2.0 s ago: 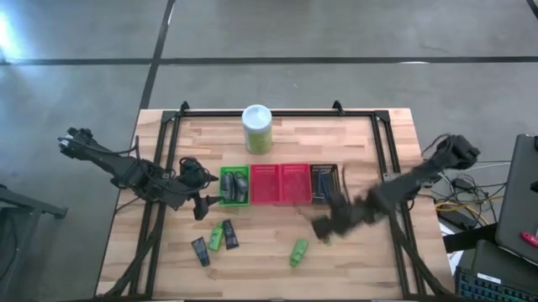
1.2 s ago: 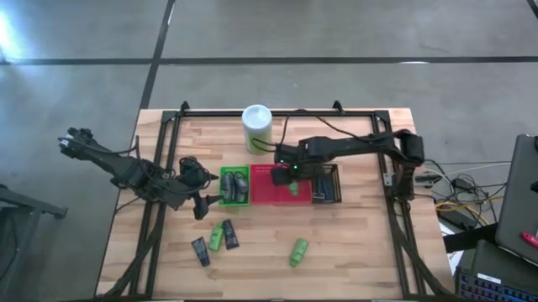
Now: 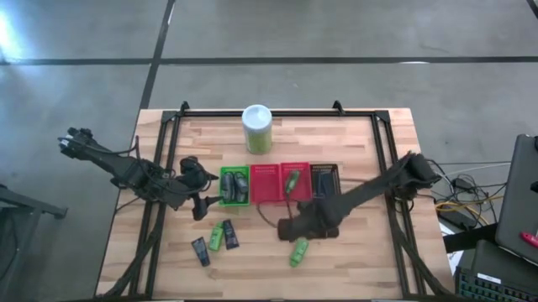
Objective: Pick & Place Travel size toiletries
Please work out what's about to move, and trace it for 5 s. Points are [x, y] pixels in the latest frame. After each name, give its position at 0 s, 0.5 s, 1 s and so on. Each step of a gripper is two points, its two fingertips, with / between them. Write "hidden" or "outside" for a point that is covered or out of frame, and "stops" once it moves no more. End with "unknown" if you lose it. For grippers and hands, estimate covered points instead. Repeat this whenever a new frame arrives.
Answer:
green travel bottle: [298, 253] [298, 253] [299, 252] [300, 246] [301, 223] [302, 200] [303, 182] hidden hidden [298, 185] [298, 185]
robot's left gripper: [219, 178]/[223, 197] [218, 179]/[221, 199] [217, 180]/[219, 200] [217, 180]/[219, 199] [219, 176]/[222, 196] [214, 176]/[220, 194] [214, 177]/[220, 194] [200, 187]/[206, 203] [205, 213]/[213, 224] [205, 226]/[219, 235] [208, 241]/[223, 250]
robot's right gripper: [293, 237]/[308, 237] [286, 252]/[302, 255] [289, 254]/[303, 257] [295, 250]/[302, 250] [302, 196]/[308, 196] [298, 175]/[305, 174] [295, 183]/[305, 181] [288, 189]/[303, 184] [305, 189]/[321, 182] [313, 171]/[328, 160] [318, 166]/[330, 154]

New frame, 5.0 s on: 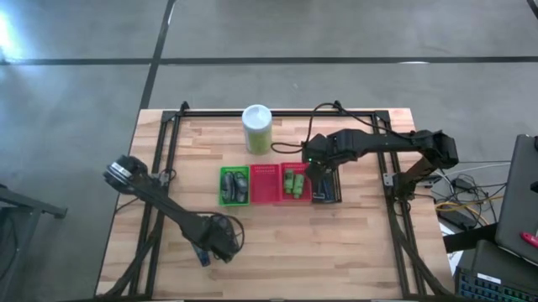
green travel bottle: hidden hidden [235, 193] [252, 190] [265, 184] [266, 181] [268, 181] [270, 182] [272, 182] [284, 181] [293, 182]
robot's left gripper: [208, 241]/[223, 250] [210, 238]/[221, 244] [217, 222]/[225, 227] [254, 180]/[260, 184] [260, 176]/[263, 186] [264, 177]/[267, 187] [267, 178]/[269, 188] [269, 177]/[271, 187] [268, 178]/[271, 196] [249, 181]/[256, 200] [244, 179]/[254, 197]
robot's right gripper: [318, 166]/[330, 154] [319, 166]/[330, 156] [322, 161]/[332, 153] [327, 156]/[339, 149] [291, 166]/[298, 164] [275, 175]/[284, 173] [269, 179]/[278, 177] [269, 179]/[276, 177] [276, 178]/[279, 177] [295, 181]/[298, 179] [293, 177]/[296, 173]

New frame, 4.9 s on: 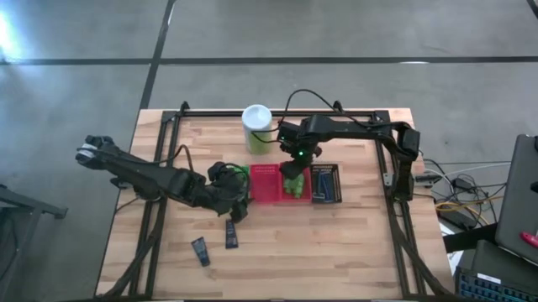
green travel bottle: [293, 180] [298, 190] [301, 193] [301, 193] hidden hidden [293, 172] hidden hidden hidden [293, 174]
robot's left gripper: [245, 179]/[254, 197] [244, 179]/[253, 198] [242, 179]/[251, 198] [242, 180]/[251, 199] [242, 179]/[250, 198] [242, 179]/[250, 198] [242, 179]/[250, 198] [242, 179]/[250, 198] [238, 182]/[245, 201] [210, 208]/[225, 217] [220, 221]/[236, 222]
robot's right gripper: [293, 177]/[296, 174] [293, 172]/[298, 168] [316, 189]/[321, 180] [309, 198]/[314, 192] [304, 198]/[308, 195] [299, 189]/[303, 186] [296, 166]/[299, 164] [294, 171]/[298, 169] [291, 186]/[302, 181] [292, 179]/[305, 171] [297, 177]/[307, 167]

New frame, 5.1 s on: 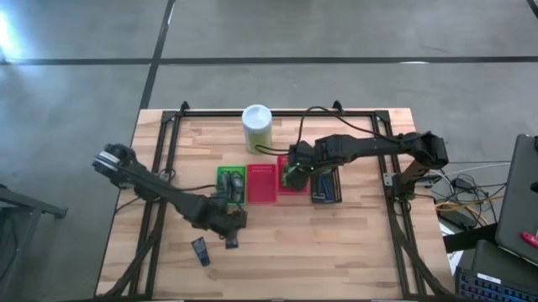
robot's right gripper: [297, 175]/[308, 166] [302, 175]/[310, 166] [303, 174]/[311, 164] [324, 141]/[330, 134] [314, 177]/[315, 170] [333, 88]/[336, 85] [372, 73]/[377, 70] [361, 77]/[367, 72] [365, 69]/[374, 61] [400, 84]/[414, 78] [407, 100]/[418, 97]

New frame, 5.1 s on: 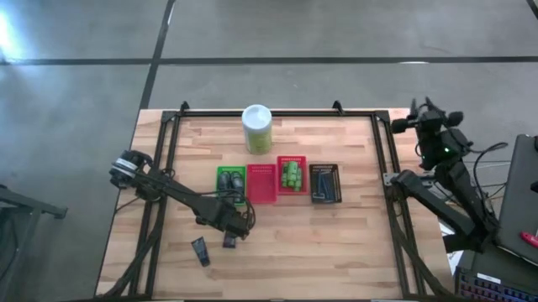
robot's right gripper: [413, 99]/[424, 97] [415, 109]/[423, 108] [421, 114]/[425, 114] [433, 132]/[435, 132] [415, 127]/[421, 127] [401, 112]/[407, 113] [402, 110]/[409, 113] [425, 114]/[432, 120] [428, 115]/[434, 121] [422, 113]/[426, 116] [418, 111]/[422, 112]

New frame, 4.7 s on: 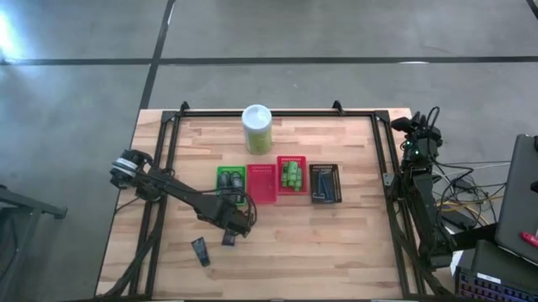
dark navy toiletry tube: [230, 232] [230, 231] [231, 230] [237, 222] [246, 193] [256, 178] [260, 175] stops
robot's left gripper: [229, 216]/[236, 217] [229, 216]/[236, 217] [229, 214]/[236, 215] [234, 210]/[241, 211] [242, 178]/[248, 178] [251, 164]/[257, 165] [254, 169]/[258, 169] [211, 212]/[227, 214] [199, 257]/[216, 257] [194, 264]/[211, 263] [204, 260]/[219, 259]

